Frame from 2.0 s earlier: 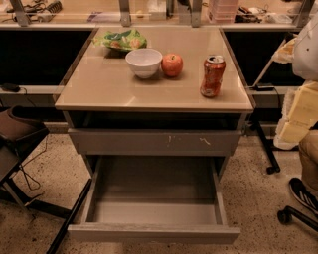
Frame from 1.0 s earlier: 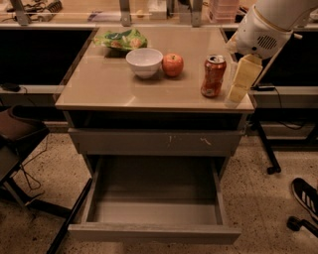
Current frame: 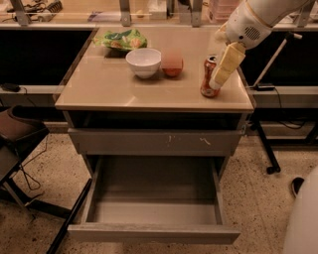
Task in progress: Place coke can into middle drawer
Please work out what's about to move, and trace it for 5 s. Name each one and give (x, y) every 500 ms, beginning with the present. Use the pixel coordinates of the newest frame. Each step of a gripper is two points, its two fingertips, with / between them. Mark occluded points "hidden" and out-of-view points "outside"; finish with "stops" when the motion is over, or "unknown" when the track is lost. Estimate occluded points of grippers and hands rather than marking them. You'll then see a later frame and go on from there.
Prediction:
red coke can: (213, 76) (213, 76) (213, 76) (213, 76) (213, 76) (213, 76) (212, 76) (211, 76) (210, 76) (224, 71) (254, 60)
robot gripper: (214, 86)/(215, 38) (216, 78)/(220, 35) (218, 67)/(224, 28) (219, 75)/(227, 38) (217, 87)/(222, 57) (216, 90)/(220, 60) (208, 96)/(213, 65) (206, 95)/(211, 69) (203, 93)/(209, 72) (215, 89)/(222, 68) (242, 82)/(250, 59)

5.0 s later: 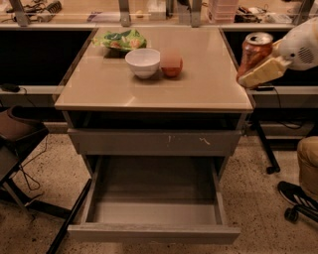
red coke can: (254, 60) (255, 60) (256, 60) (253, 83) (250, 107) (244, 130) (233, 154) (220, 182) (213, 190) (207, 194) (201, 196)
robot gripper: (242, 82)/(250, 59) (241, 83)/(250, 58) (239, 84)/(250, 58) (238, 106)/(247, 81) (236, 128)/(244, 105) (232, 150)/(239, 129) (222, 173)/(228, 153) (211, 199)/(216, 180) (205, 207)/(211, 189) (200, 210)/(205, 193) (194, 211)/(198, 195)

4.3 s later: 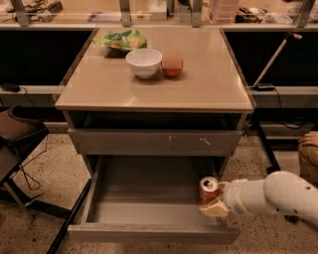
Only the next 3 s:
red coke can: (209, 193) (203, 195) (197, 197) (192, 199) stops
robot gripper: (202, 210)/(207, 192) (196, 211)/(200, 194) (190, 212)/(194, 196) (185, 212)/(189, 198) stops

